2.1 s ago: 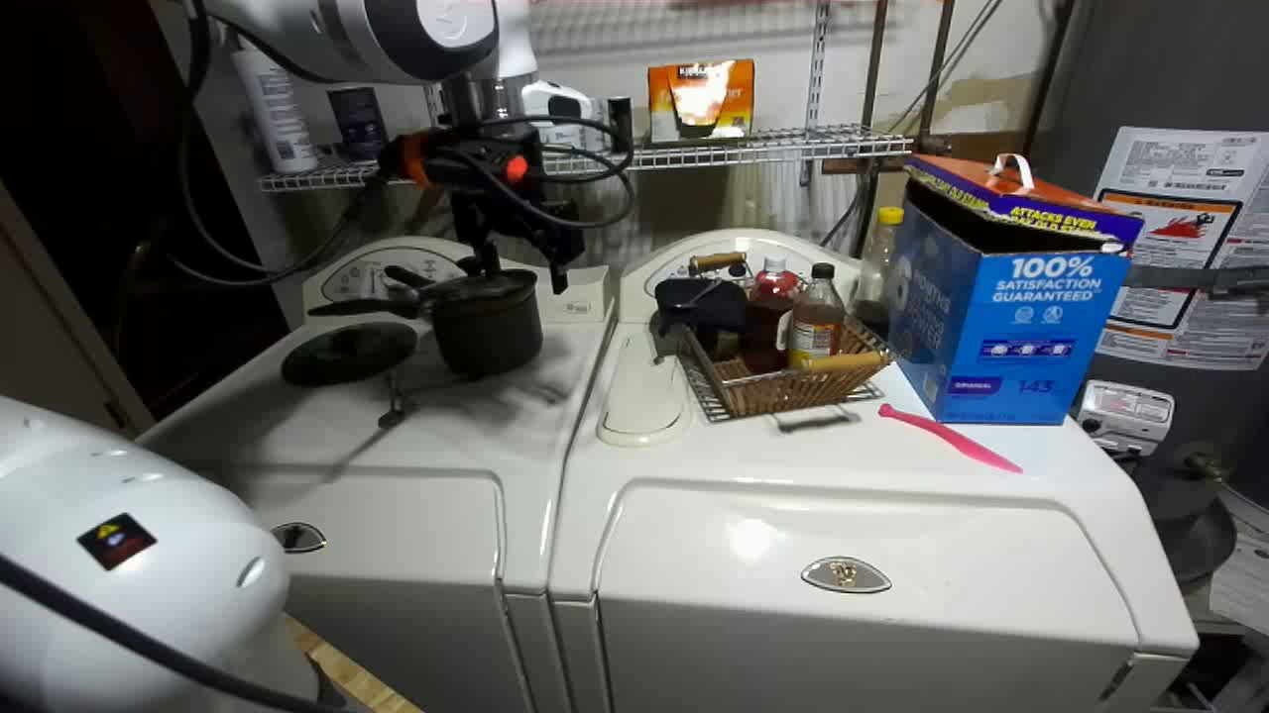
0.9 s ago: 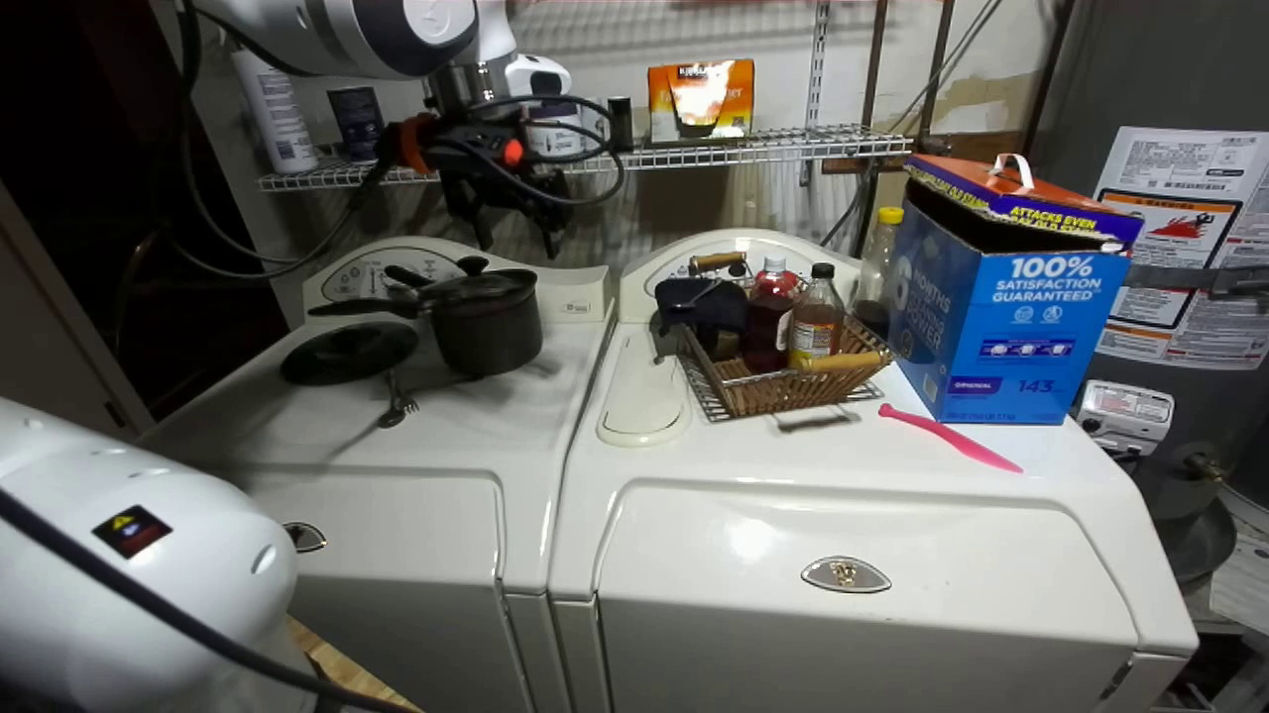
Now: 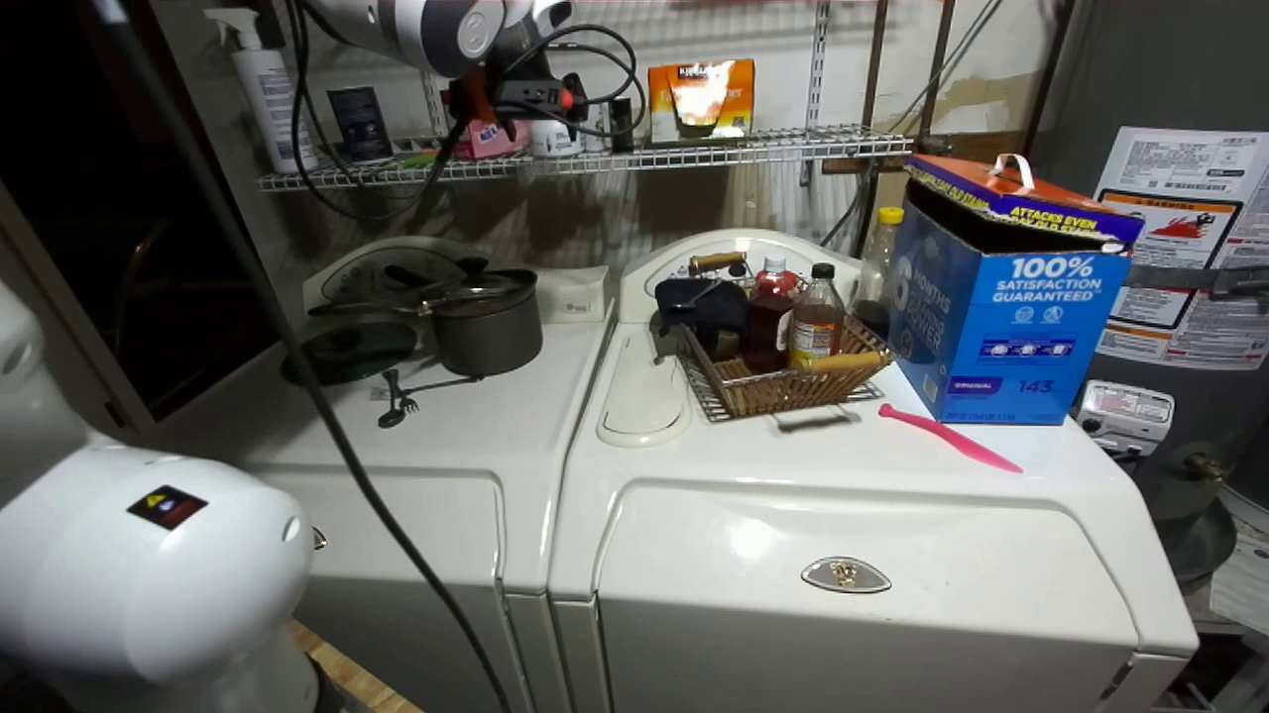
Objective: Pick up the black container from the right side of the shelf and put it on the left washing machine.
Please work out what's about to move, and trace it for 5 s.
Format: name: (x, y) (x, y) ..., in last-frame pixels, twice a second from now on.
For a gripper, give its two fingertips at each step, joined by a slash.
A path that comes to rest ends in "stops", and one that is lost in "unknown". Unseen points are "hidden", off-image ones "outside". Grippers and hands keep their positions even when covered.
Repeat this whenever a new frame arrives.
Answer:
small black container: (621, 125) (621, 125) (621, 125) (621, 125) (618, 124) (594, 119) (543, 40) hidden hidden hidden hidden
gripper: (572, 137)/(516, 137) (600, 113)/(549, 116) (626, 103)/(577, 105) (637, 114)/(596, 115) (631, 120)/(609, 120) (618, 89)/(595, 89) (559, 29)/(531, 28) outside outside outside outside

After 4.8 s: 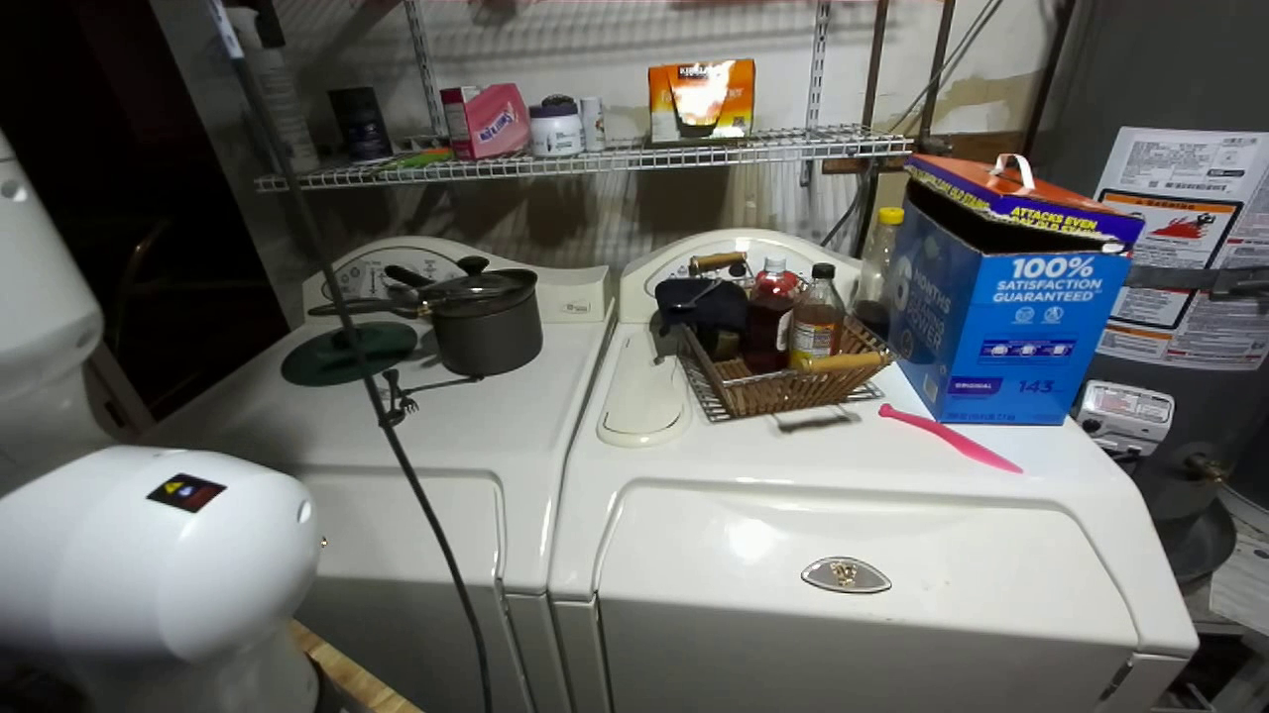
small black container: hidden hidden (521, 75) (529, 164) (529, 255) (518, 295) (506, 327) (496, 352) (476, 376) (488, 382) (490, 381)
gripper: outside outside (529, 54)/(501, 53) (545, 161)/(518, 156) (572, 261)/(546, 257) (574, 281)/(548, 278) (545, 320)/(518, 318) (504, 345)/(478, 346) (484, 370)/(460, 375) (494, 371)/(468, 379) (509, 357)/(461, 371)

